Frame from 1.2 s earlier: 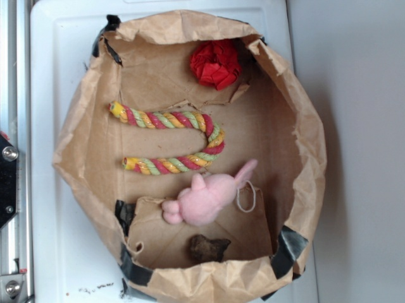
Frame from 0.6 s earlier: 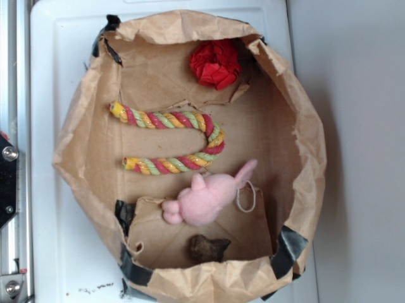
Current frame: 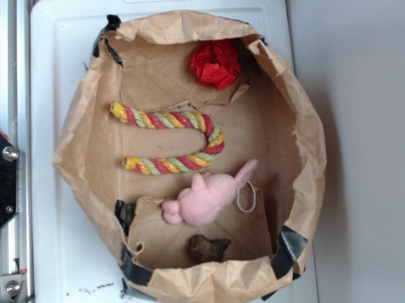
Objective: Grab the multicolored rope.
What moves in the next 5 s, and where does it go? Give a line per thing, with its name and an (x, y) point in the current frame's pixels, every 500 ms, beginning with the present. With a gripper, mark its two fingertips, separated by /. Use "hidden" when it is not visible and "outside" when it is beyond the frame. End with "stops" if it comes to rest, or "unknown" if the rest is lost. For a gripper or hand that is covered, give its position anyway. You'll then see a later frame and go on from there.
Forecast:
robot's right gripper: outside outside outside (40, 132)/(49, 239) (146, 107)/(143, 200) (216, 85)/(203, 165) (185, 113)/(168, 181) (180, 115)/(164, 180) (180, 115)/(165, 180) (191, 119)/(172, 180) (214, 101)/(197, 161)

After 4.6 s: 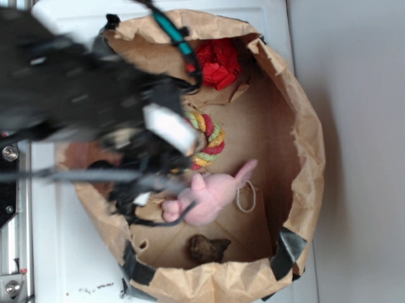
multicolored twisted rope: (172, 140) (172, 140) (172, 140) (172, 140) (172, 140) (172, 140) (171, 140) (172, 140) (173, 141) (172, 146) (171, 150)
robot's right gripper: (197, 115)/(179, 176) (215, 98)/(199, 158) (203, 89)/(185, 146) (200, 83)/(181, 139) (197, 80)/(178, 133) (195, 93)/(174, 144) (195, 100)/(177, 143) (191, 110)/(183, 133) (191, 112)/(184, 133) (188, 109)/(182, 132) (196, 120)/(191, 146)

